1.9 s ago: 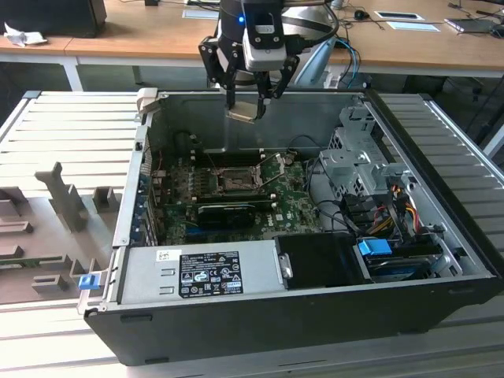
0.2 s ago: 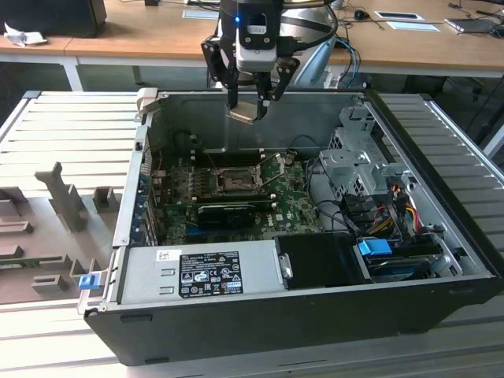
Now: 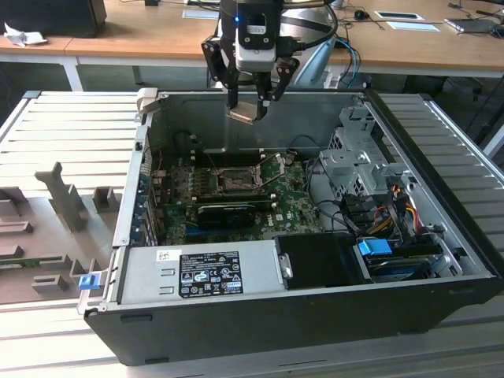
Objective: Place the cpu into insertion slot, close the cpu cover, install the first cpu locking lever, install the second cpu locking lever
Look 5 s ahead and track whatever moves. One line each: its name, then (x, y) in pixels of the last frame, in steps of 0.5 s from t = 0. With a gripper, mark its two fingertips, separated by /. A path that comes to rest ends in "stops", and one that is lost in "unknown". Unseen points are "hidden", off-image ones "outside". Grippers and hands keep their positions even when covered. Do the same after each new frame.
gripper: (260, 123)/(235, 115) (260, 124)/(236, 115) (260, 124)/(236, 115) (260, 125)/(237, 115) (260, 126)/(238, 115) (260, 126)/(239, 115) (260, 127)/(240, 115) (260, 128)/(241, 115) (260, 128)/(242, 115) (260, 130)/(243, 116) (259, 133)/(245, 118)

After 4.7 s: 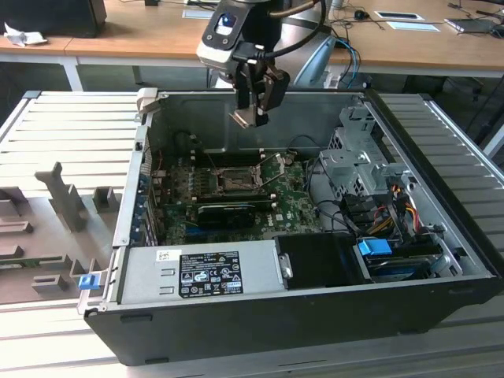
gripper: (260, 131)/(244, 117) (259, 134)/(246, 119) (259, 136)/(246, 120) (259, 137)/(246, 122) (258, 139)/(248, 122) (258, 139)/(249, 123) (257, 140)/(250, 123) stops

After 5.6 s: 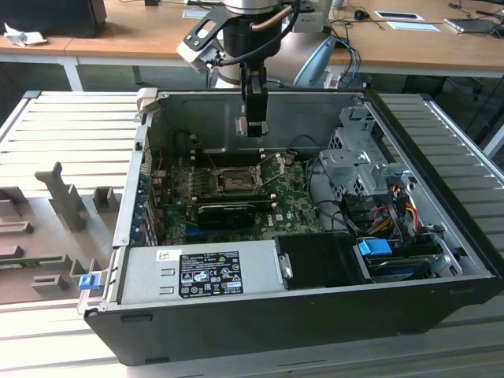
square silver CPU: (252, 127) (252, 129) (251, 133) (251, 138) (250, 142) (250, 143) (250, 146) (249, 150) (247, 158) (246, 163) (245, 167)
gripper: (255, 143)/(253, 126) (254, 144)/(254, 127) (254, 149)/(253, 132) (254, 154)/(253, 137) (253, 158)/(252, 141) (253, 159)/(252, 142) (253, 163)/(252, 146) (253, 167)/(250, 150) (252, 174)/(249, 157) (250, 179)/(248, 162) (249, 184)/(246, 167)

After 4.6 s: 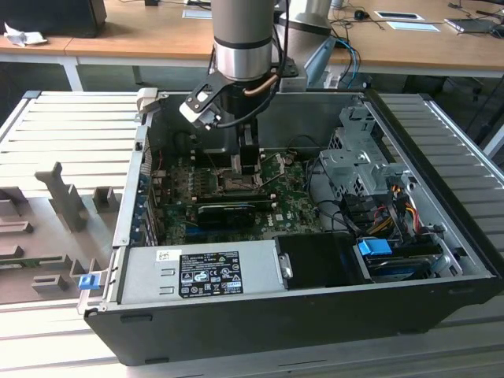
square silver CPU: (246, 164) (245, 167) (244, 170) (243, 171) (243, 172) (242, 173) (241, 174) (241, 174) (240, 175) stops
gripper: (250, 180)/(248, 163) (249, 184)/(246, 167) (248, 187)/(245, 170) (247, 188)/(245, 171) (247, 189)/(245, 172) (247, 190)/(245, 173) (247, 191)/(245, 173) (246, 191)/(244, 174) (245, 191)/(243, 174) (243, 193)/(241, 176) (242, 195)/(240, 178)

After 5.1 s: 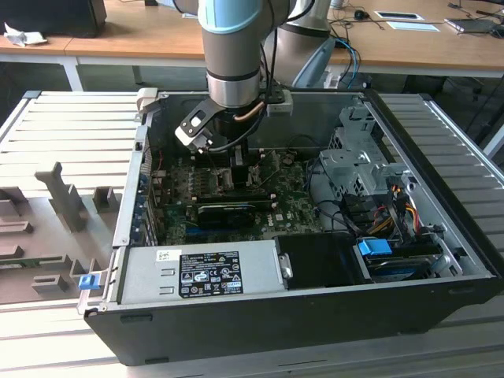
gripper: (242, 195)/(240, 179) (241, 195)/(239, 179) (241, 194)/(239, 178) (241, 195)/(239, 179) (241, 196)/(239, 179) (241, 197)/(239, 178) (241, 196)/(239, 177) (241, 191)/(239, 172) (240, 186)/(238, 168) (240, 182)/(239, 174) (239, 177)/(239, 177)

